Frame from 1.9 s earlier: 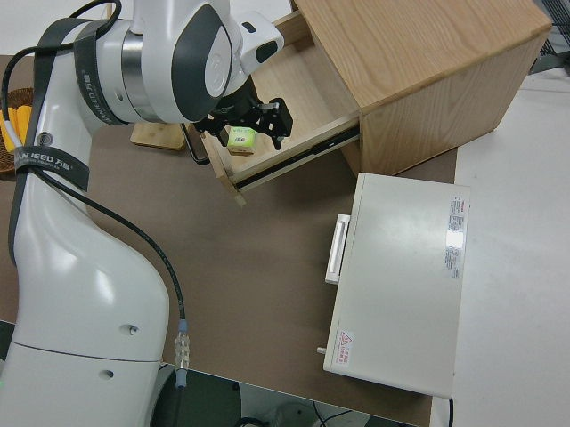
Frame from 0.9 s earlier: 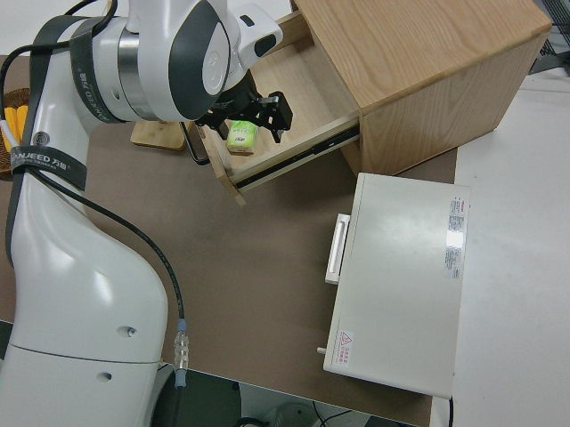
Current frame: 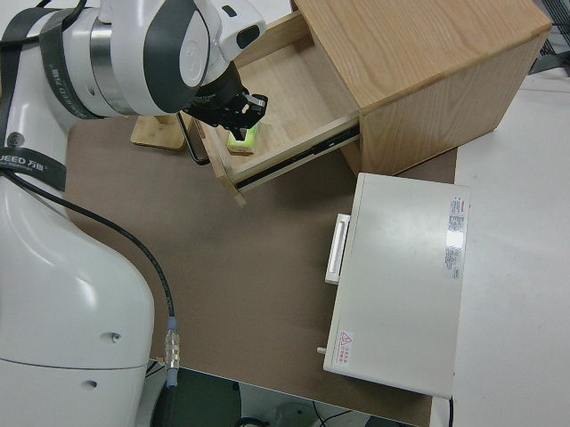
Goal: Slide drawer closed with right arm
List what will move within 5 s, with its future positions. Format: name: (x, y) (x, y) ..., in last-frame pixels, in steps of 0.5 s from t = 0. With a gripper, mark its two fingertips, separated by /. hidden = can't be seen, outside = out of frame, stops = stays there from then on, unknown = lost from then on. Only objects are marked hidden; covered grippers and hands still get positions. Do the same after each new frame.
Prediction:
wooden drawer with black handle: (269, 107) (269, 107) (269, 107) (269, 107) (269, 107) (269, 107) (269, 107) (270, 106) (276, 103) (292, 96) (313, 86)
green tissue pack: (242, 133) (242, 133) (242, 133) (242, 133) (242, 133) (242, 133) (242, 133) (243, 133) (250, 129) (265, 122) (287, 112)
black robot gripper: (238, 139)/(242, 140) (176, 137)/(180, 139) (157, 143)/(161, 144) (148, 150)/(152, 151) (142, 156)/(147, 157) (153, 157)/(158, 158) (163, 158)/(167, 159) (171, 158)/(176, 158) (186, 150)/(191, 150) (206, 141)/(210, 141) (229, 130)/(233, 130)

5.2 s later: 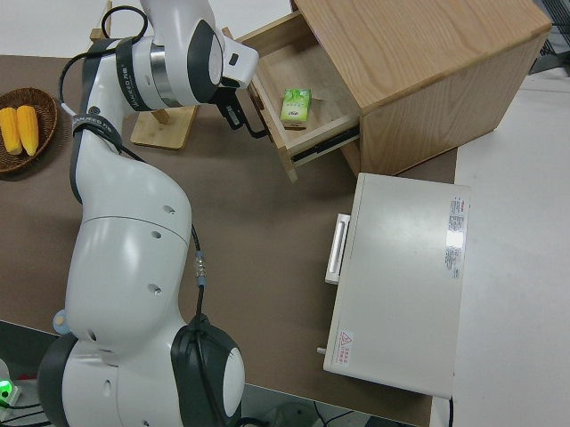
wooden drawer with black handle: (322, 82) (346, 70) (364, 62) (381, 54) (389, 50) stops
green tissue pack: (296, 108) (320, 96) hidden hidden hidden hidden hidden hidden hidden hidden hidden
black robot gripper: (238, 126)/(242, 126) (267, 124)/(271, 123) (288, 123)/(292, 122) (308, 121)/(312, 121) (314, 120)/(318, 119) (307, 117)/(312, 116) (301, 114)/(305, 113) (265, 121)/(269, 122) (225, 130)/(229, 132) (243, 147)/(248, 148) (248, 150)/(269, 151)

